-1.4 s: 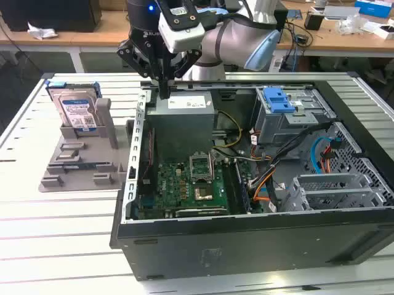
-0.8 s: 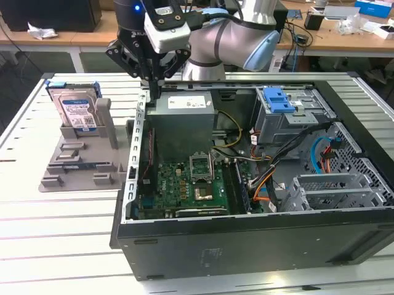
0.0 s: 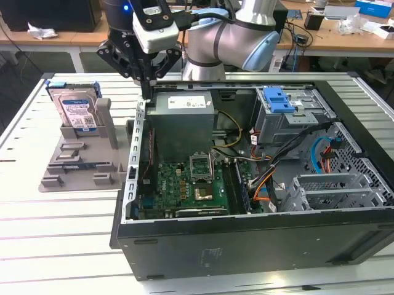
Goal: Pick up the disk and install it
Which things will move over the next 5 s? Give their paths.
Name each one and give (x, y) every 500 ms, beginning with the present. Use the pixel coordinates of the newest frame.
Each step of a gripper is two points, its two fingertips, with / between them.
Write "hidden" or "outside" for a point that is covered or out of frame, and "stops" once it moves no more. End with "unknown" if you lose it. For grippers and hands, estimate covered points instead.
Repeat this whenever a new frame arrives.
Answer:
black two-finger gripper: (145, 98)/(150, 98) (136, 98)/(140, 98) (126, 98)/(131, 98) (117, 98)/(121, 98) (109, 98)/(113, 98) (101, 98)/(105, 98) (93, 98)/(98, 98) (86, 98)/(90, 98) (78, 98)/(82, 98) (70, 96)/(74, 95) (63, 94)/(68, 94)

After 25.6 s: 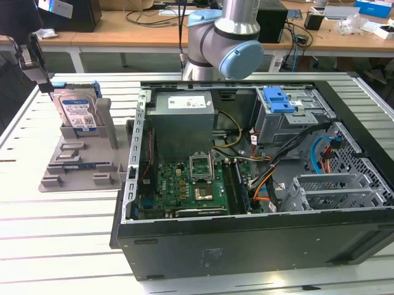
black two-finger gripper: (47, 92)/(49, 89) (47, 92)/(49, 89) (47, 92)/(49, 89) (47, 92)/(50, 89) (48, 91)/(50, 89) (49, 91)/(52, 88) (50, 90)/(53, 88) (51, 89)/(54, 87) (52, 89)/(54, 87) (50, 90)/(54, 84) (48, 92)/(55, 82)

